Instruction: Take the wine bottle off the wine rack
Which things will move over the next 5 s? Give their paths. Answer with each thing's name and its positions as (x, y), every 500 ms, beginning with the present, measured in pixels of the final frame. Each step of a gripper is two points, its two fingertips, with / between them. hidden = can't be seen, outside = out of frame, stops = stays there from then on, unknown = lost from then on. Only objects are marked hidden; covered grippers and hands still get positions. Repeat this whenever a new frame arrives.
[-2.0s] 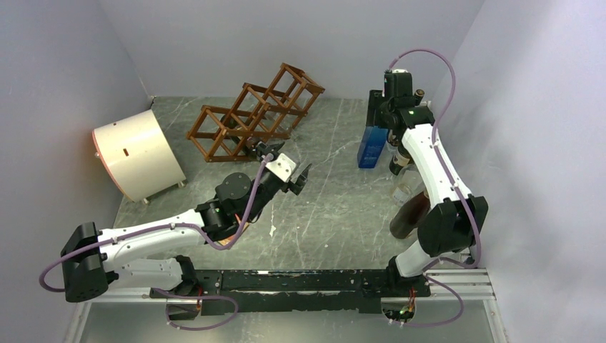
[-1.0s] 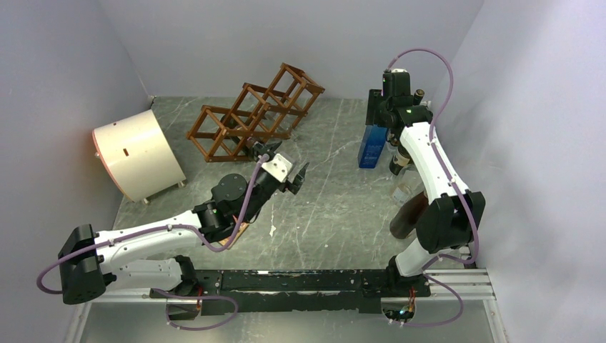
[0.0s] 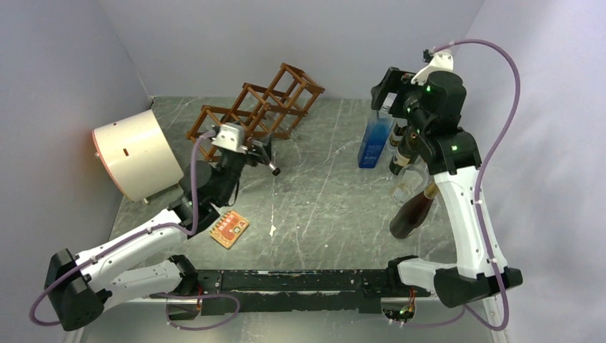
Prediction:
dark wine bottle: (245, 139) (245, 139) (245, 139) (245, 139) (245, 139) (245, 139) (245, 139) (249, 143) (256, 150) (264, 158) (275, 166)
robot's left gripper: (242, 121)/(272, 131) (208, 121)/(239, 118) (211, 122)/(242, 120) (214, 122)/(245, 121) (215, 122)/(245, 121) (216, 122)/(246, 121) (216, 122)/(247, 121) (217, 122)/(247, 121) (219, 122)/(249, 122) (220, 122)/(249, 122) (225, 122)/(256, 123)
robot's right gripper: (373, 89)/(404, 94) (285, 134)/(314, 129) (257, 161)/(281, 155) (257, 170)/(277, 166) (253, 169)/(268, 167) (255, 167)/(267, 166) (256, 166)/(261, 166) (259, 170)/(265, 170) (266, 176)/(271, 176) (272, 183)/(277, 183) (284, 195)/(290, 194)

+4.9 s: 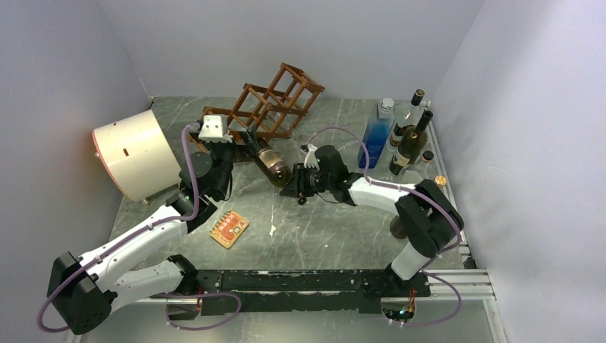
dark wine bottle: (273, 165) (290, 165) (313, 159) (310, 165) (303, 179) (302, 194) (302, 198) (301, 197) (296, 177) (297, 173) (302, 177)
robot's left gripper: (222, 123)/(252, 123) (252, 122)/(280, 130) (281, 130)/(302, 150) (310, 173)/(316, 201) (307, 170)/(312, 196) (308, 175)/(309, 199) (309, 180)/(309, 200) (308, 183)/(309, 205) (296, 159)/(308, 183) (299, 161)/(311, 184) (303, 165)/(314, 188)
robot's right gripper: (281, 192)/(286, 192) (298, 194)/(304, 193) (323, 190)/(329, 189) (324, 195)/(331, 192) (322, 207)/(328, 204) (324, 220)/(330, 217) (324, 220)/(333, 214) (328, 190)/(353, 179) (354, 160)/(382, 156) (316, 168)/(332, 149) (309, 159)/(312, 154)

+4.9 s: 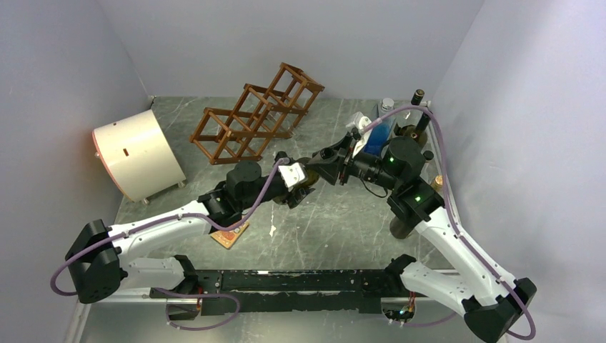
dark wine bottle: (301, 177) (311, 174) (325, 171) (361, 175) (372, 172) stops
robot's left gripper: (303, 164)/(314, 188) (301, 155)/(317, 182) (303, 152)/(318, 179) (298, 145)/(315, 172) (297, 144)/(314, 171) (297, 143)/(314, 171) (297, 143)/(314, 171) (297, 143)/(314, 171) (297, 143)/(314, 170) (293, 141)/(311, 167) (250, 114)/(275, 132)
robot's right gripper: (307, 162)/(312, 155) (313, 155)/(318, 149) (335, 151)/(342, 148) (367, 154)/(375, 154) (381, 143)/(389, 145) (380, 148)/(388, 149) (379, 149)/(387, 150) (380, 149)/(388, 150) (376, 148)/(395, 150) (375, 137)/(401, 141) (372, 130)/(406, 130)

